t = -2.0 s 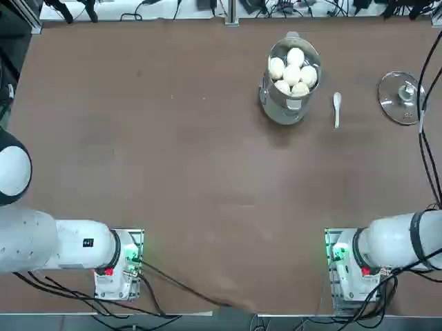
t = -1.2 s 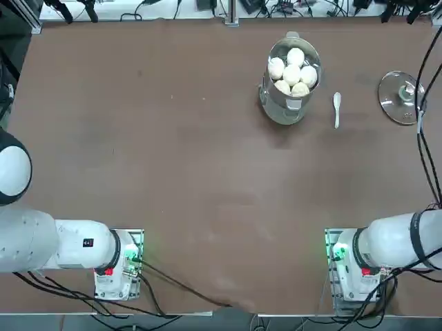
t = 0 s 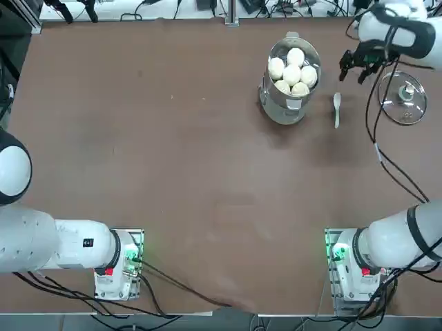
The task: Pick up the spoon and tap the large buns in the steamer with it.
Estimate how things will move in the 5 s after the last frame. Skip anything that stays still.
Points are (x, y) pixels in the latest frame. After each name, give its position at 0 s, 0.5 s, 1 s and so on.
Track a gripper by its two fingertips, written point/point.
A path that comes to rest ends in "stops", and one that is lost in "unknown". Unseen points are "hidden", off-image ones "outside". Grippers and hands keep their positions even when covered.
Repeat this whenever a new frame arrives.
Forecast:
right gripper: (341, 80)/(360, 83) (334, 97)/(352, 101) (331, 105)/(347, 110) (329, 110)/(345, 115) (329, 114)/(343, 118) (331, 115)/(343, 119) stops

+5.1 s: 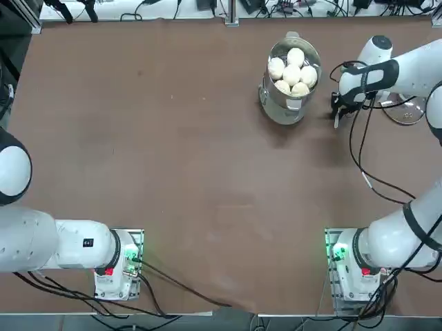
white spoon: (338, 109) (339, 109) (344, 99) (347, 78) (339, 60) (317, 63) (304, 70) (300, 74) stops
right gripper: (332, 117)/(340, 119) (333, 116)/(340, 119) (337, 106)/(345, 109) (340, 86)/(348, 87) (331, 68)/(340, 69) (311, 71)/(319, 72) (298, 78)/(307, 78) (294, 81)/(302, 82) stops

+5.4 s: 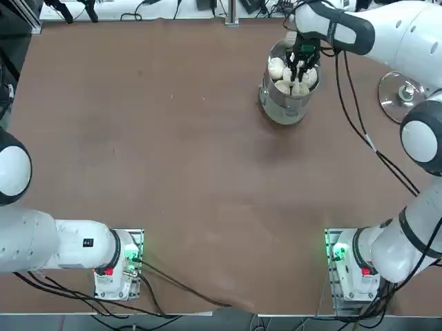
white spoon: (298, 74) (297, 75) (300, 66) (298, 72) (311, 65) (323, 58) (335, 51) (354, 57) (352, 75) (347, 92) (345, 98)
right gripper: (292, 81)/(300, 81) (291, 83)/(300, 83) (294, 74)/(302, 75) (293, 81)/(301, 81) (304, 74)/(313, 74) (315, 67)/(324, 68) (327, 60)/(336, 61) (346, 66)/(355, 68) (345, 83)/(352, 85) (340, 99)/(348, 101) (339, 105)/(346, 106)

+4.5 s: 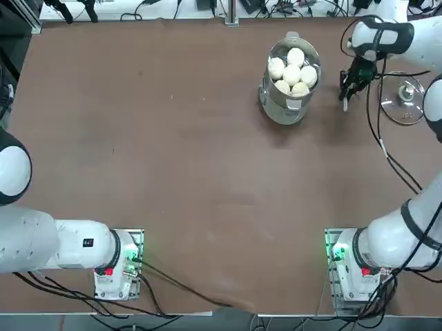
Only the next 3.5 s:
white spoon: (347, 92) (345, 98) (343, 103) stops
right gripper: (340, 99)/(348, 101) (339, 105)/(346, 106) (337, 111)/(344, 111) (338, 113)/(345, 113) (334, 109)/(348, 110) (344, 71)/(361, 73) (363, 32)/(384, 34) (379, 16)/(405, 17)

